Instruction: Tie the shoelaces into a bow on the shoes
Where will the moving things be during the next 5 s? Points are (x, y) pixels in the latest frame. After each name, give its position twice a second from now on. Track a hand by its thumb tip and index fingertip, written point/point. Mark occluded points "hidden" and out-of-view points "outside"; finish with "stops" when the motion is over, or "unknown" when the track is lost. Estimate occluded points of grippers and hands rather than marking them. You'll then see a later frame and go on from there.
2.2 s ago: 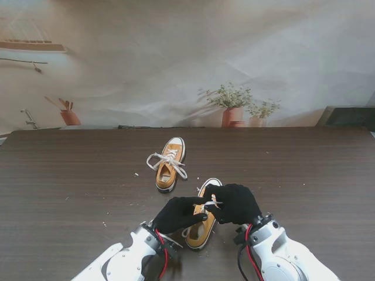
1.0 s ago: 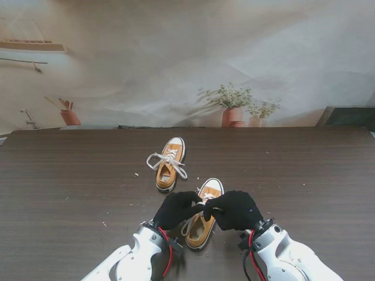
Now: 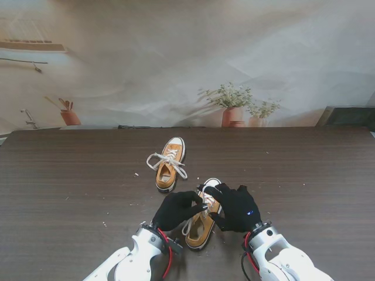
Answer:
white shoelace: (198, 211) (197, 213) (197, 214) (196, 215) (195, 214) (192, 211) (193, 206) (196, 200) (199, 194) (203, 192) (206, 195)
left black-gloved robot hand: (207, 206)/(202, 201) (196, 207)/(192, 202) (184, 208)/(181, 204) (179, 207)/(176, 204) (177, 206)/(174, 202) (173, 199)/(170, 195) (178, 188)/(174, 184) (188, 173)/(185, 168) (202, 158)/(199, 153) (232, 146)/(229, 140) (252, 140)/(249, 132)
right black-gloved robot hand: (210, 214)/(199, 188) (211, 214)/(204, 185) (211, 213)/(210, 183) (210, 213)/(210, 183) (209, 212)/(207, 184) (210, 200)/(209, 179) (207, 195)/(205, 179) (201, 193)/(196, 181) (196, 193)/(189, 184) (195, 198)/(188, 189) (195, 199)/(187, 193)

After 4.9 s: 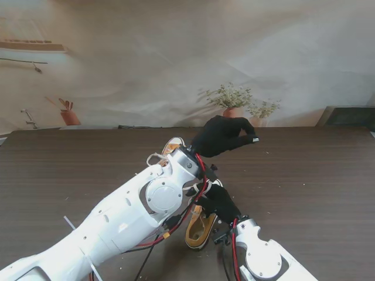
white shoelace: (206, 194) (205, 199) (206, 201) (206, 201) (207, 201) (207, 201) (207, 201) (206, 201) (202, 197) (197, 197) (199, 207)
left black-gloved robot hand: (258, 140)/(254, 134) (224, 141)/(227, 120) (176, 160)/(179, 152) (180, 187)/(185, 179) (185, 195)/(188, 185) (189, 199)/(194, 185) (192, 200)/(202, 183) (194, 192)/(199, 184) (181, 180)/(187, 176) (176, 192)/(180, 183) (182, 234)/(188, 211)
right black-gloved robot hand: (195, 200)/(186, 194) (197, 196)/(192, 191) (197, 198)/(196, 193) (196, 198)/(196, 193) (194, 199)/(191, 196) (193, 200)/(191, 197) (191, 203)/(190, 197) (190, 203)/(190, 197) (194, 200)/(194, 195) (197, 195)/(197, 188) (200, 194)/(197, 188)

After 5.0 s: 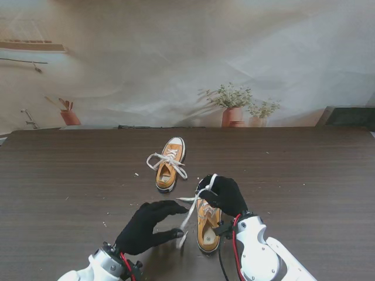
left black-gloved robot hand: (182, 234)/(188, 211) (162, 225)/(162, 204) (187, 224)/(190, 202) (198, 222)/(194, 201) (205, 219)/(196, 200) (206, 215)/(196, 201) (203, 214)/(197, 203) (199, 216)/(197, 207) (200, 219)/(197, 210) (196, 224)/(196, 210) (191, 224)/(194, 205)
right black-gloved robot hand: (200, 194)/(197, 188) (200, 194)/(196, 188) (198, 198)/(193, 193) (197, 200)/(193, 194) (196, 202)/(192, 196) (197, 202)/(193, 196) (196, 202)/(191, 197) (195, 204)/(191, 198) (194, 206)/(189, 200) stops

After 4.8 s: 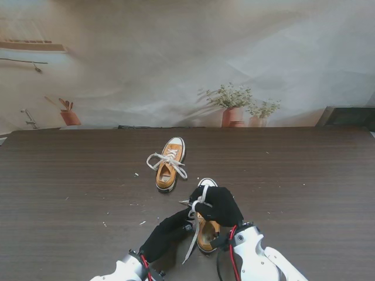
white shoelace: (199, 214) (200, 211) (199, 209) (199, 206) (198, 204) (197, 204) (197, 203) (197, 204) (197, 205) (196, 205) (198, 202)
left black-gloved robot hand: (190, 227)/(194, 209) (192, 218)/(193, 197) (190, 214)/(191, 195) (189, 210)/(188, 192) (187, 205)/(186, 189) (182, 198)/(184, 187) (180, 195)/(182, 186) (180, 198)/(182, 188) (179, 201)/(182, 191) (175, 200)/(179, 191) (170, 198)/(173, 189)
right black-gloved robot hand: (195, 207)/(190, 201) (193, 208)/(190, 203) (193, 209)/(190, 204) (192, 210)/(190, 205) (192, 211)/(190, 206) (192, 211)/(191, 206) (192, 212)/(190, 206) (192, 213)/(190, 207) (194, 213)/(192, 209) (196, 214)/(190, 208) (205, 212)/(195, 198)

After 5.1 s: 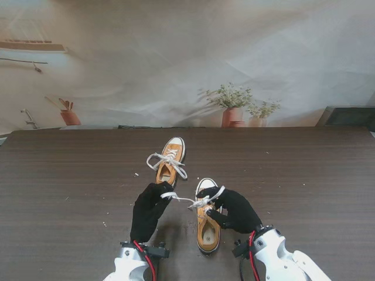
white shoelace: (198, 201) (198, 202) (197, 202) (196, 200) (196, 199) (196, 199) (196, 199) (196, 200) (194, 202) (193, 207) (195, 210)
left black-gloved robot hand: (169, 197)/(172, 188) (169, 195)/(172, 188) (167, 196)/(170, 189) (160, 198)/(162, 191) (157, 201)/(159, 194) (155, 205)/(157, 197) (155, 205)/(157, 197) (152, 205)/(154, 197) (144, 205)/(146, 198) (130, 212)/(131, 204) (120, 214)/(121, 207)
right black-gloved robot hand: (207, 211)/(197, 196) (207, 212)/(200, 203) (207, 204)/(201, 206) (209, 199)/(208, 202) (212, 196)/(211, 196) (214, 193)/(213, 191) (216, 191)/(214, 190) (219, 193)/(220, 187) (224, 195)/(225, 188) (237, 203)/(238, 196) (250, 210)/(250, 203)

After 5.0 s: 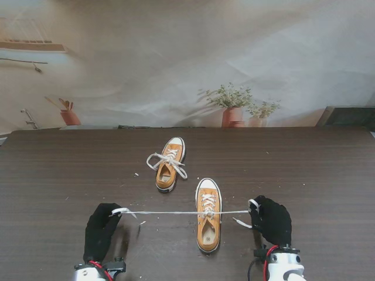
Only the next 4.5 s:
left black-gloved robot hand: (119, 214)/(121, 207) (115, 217)/(116, 209) (111, 211)/(106, 197) (117, 212)/(110, 191) (143, 227)/(141, 204) (151, 233)/(150, 211) (153, 234)/(151, 213) (157, 236)/(156, 215) (165, 235)/(164, 213) (181, 228)/(181, 205)
right black-gloved robot hand: (251, 210)/(251, 203) (253, 214)/(254, 207) (259, 211)/(262, 202) (257, 211)/(260, 198) (227, 222)/(229, 207) (221, 221)/(223, 212) (220, 215)/(222, 209) (221, 211)/(223, 205) stops

